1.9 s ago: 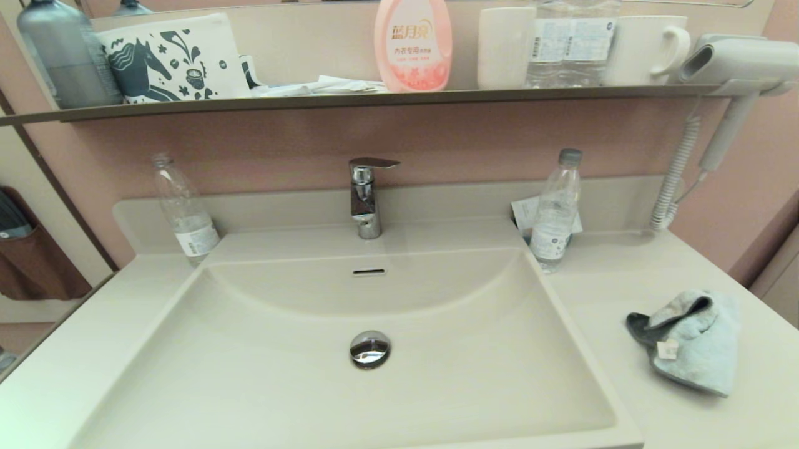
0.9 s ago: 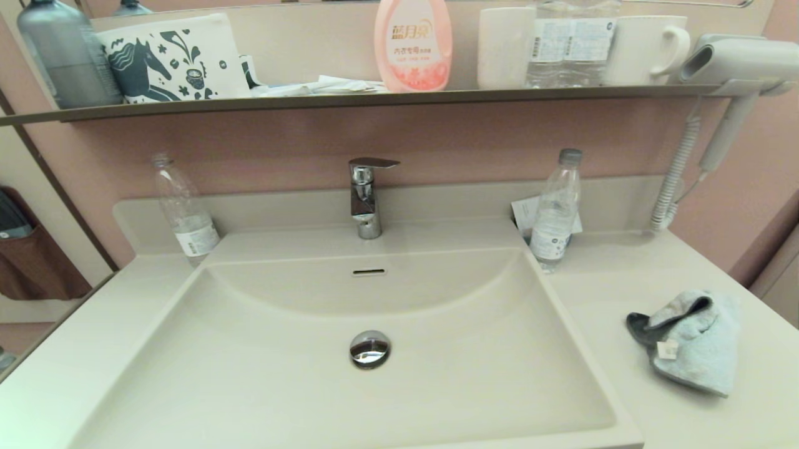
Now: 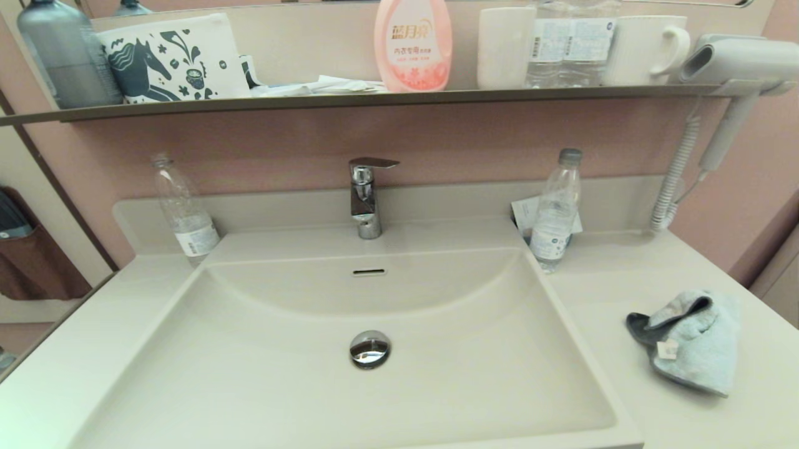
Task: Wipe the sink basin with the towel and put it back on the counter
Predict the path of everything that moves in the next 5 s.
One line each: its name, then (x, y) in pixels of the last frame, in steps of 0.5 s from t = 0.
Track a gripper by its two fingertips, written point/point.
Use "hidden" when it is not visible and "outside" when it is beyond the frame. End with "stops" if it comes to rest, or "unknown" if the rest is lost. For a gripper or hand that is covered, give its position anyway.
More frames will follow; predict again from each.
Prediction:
robot's left gripper: outside outside (46, 446)/(48, 446) (118, 316)/(119, 317) (268, 231)/(269, 232) (349, 193)/(350, 193) (376, 176)/(377, 176) (395, 171)/(396, 171) (393, 160)/(394, 160) (380, 149)/(381, 149) (380, 171)/(381, 171)

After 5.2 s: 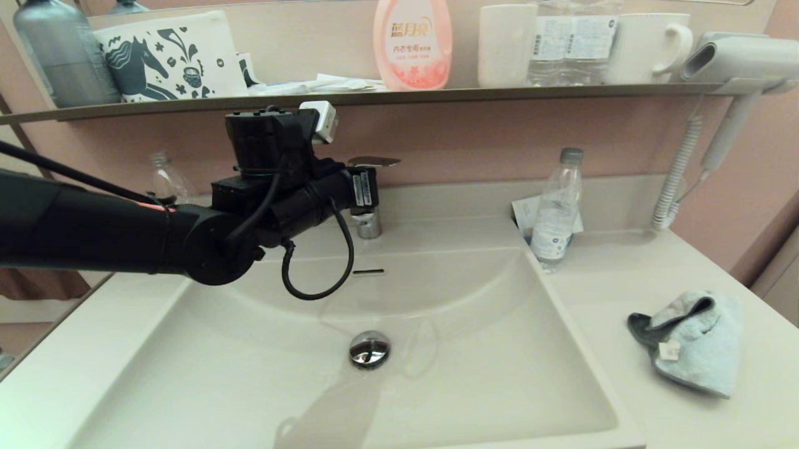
robot's left gripper: (378, 168)/(379, 168) (384, 165)/(385, 165) (391, 162)/(392, 162) (388, 175)/(389, 175) (392, 175)/(393, 175) (396, 160)/(397, 160) (390, 149)/(391, 149) (391, 162)/(392, 162) (373, 159)/(374, 159) (377, 134)/(378, 134) (386, 138)/(387, 138)

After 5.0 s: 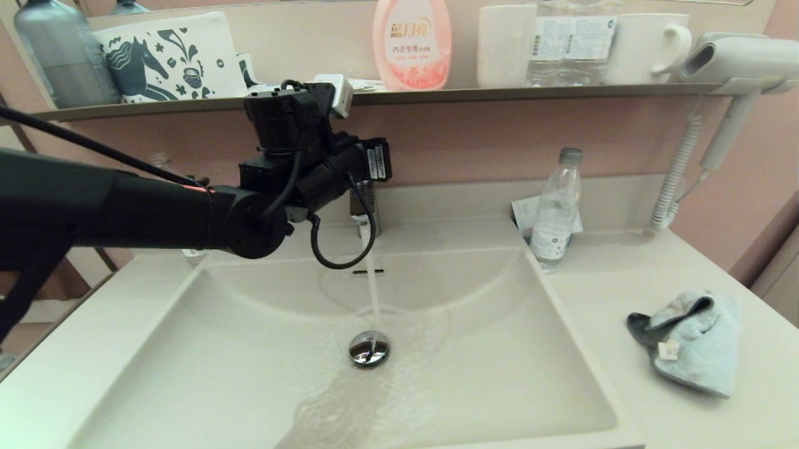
robot's left gripper: (386, 138)/(387, 138) (397, 165)/(398, 165) (358, 151)/(360, 151) (232, 224)/(234, 225) (19, 326)/(21, 326) (15, 421)/(16, 421) outside outside stops

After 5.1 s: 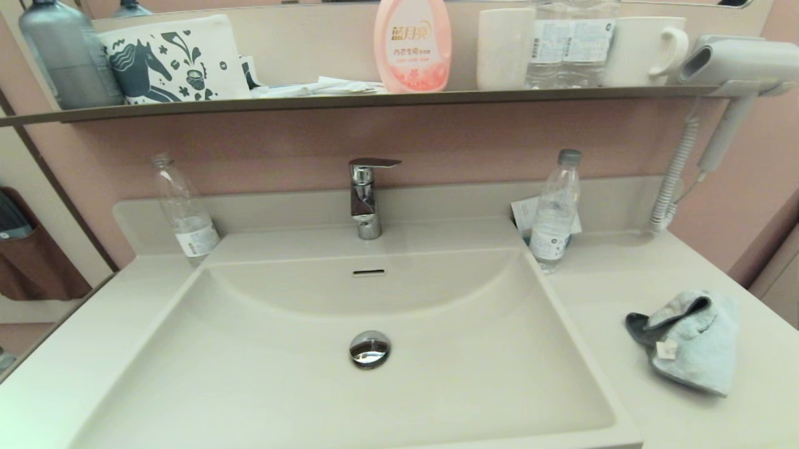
light blue and dark grey towel: (689, 342) (689, 342) (689, 342) (688, 342) (683, 335) (644, 325) (592, 314) (542, 353) (493, 399) (437, 405) (380, 411)
robot's right gripper: outside outside (713, 302)/(739, 304) (668, 320)/(730, 319) (672, 312)/(681, 312) (676, 289)/(679, 289) (573, 253)/(576, 255) (500, 311)/(502, 312) (480, 365)/(483, 365) (437, 403)/(439, 403) (382, 415)/(384, 415)

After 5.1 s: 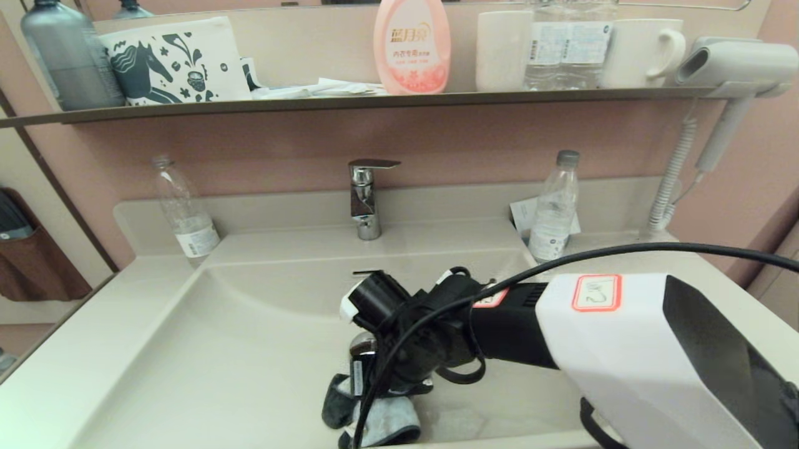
light blue and dark grey towel: (372, 412) (323, 396) (321, 365) (330, 343) (352, 339) (391, 350) (377, 380) (298, 398) (313, 364) (327, 332) (334, 335)
robot's right gripper: (373, 416)/(375, 416) (327, 393)/(329, 393) (321, 359)/(323, 358) (333, 338)/(335, 338) (371, 329)/(372, 328) (434, 356)/(436, 356) (396, 410)/(398, 409) (319, 416)/(321, 414) (301, 370)/(303, 369) (326, 317)/(328, 317) (345, 304)/(347, 304)

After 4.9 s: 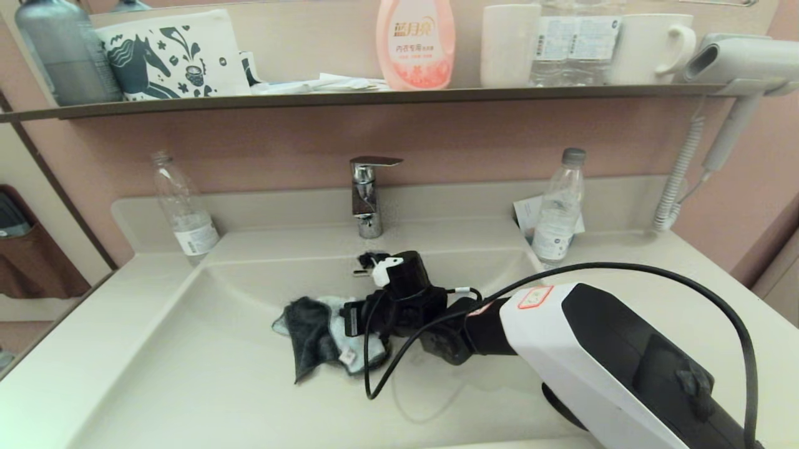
light blue and dark grey towel: (331, 335) (368, 341) (425, 380) (341, 402) (287, 379) (308, 348) (358, 328) (413, 327) (493, 392) (514, 338) (453, 305)
robot's right gripper: (339, 304)/(340, 304) (403, 335)/(405, 335) (459, 397)/(461, 396) (357, 408)/(360, 407) (281, 361)/(283, 360) (309, 319)/(311, 318) (360, 294)/(361, 294) (421, 305)/(423, 305) (491, 366)/(493, 365) (489, 305)/(491, 304) (433, 272)/(435, 272)

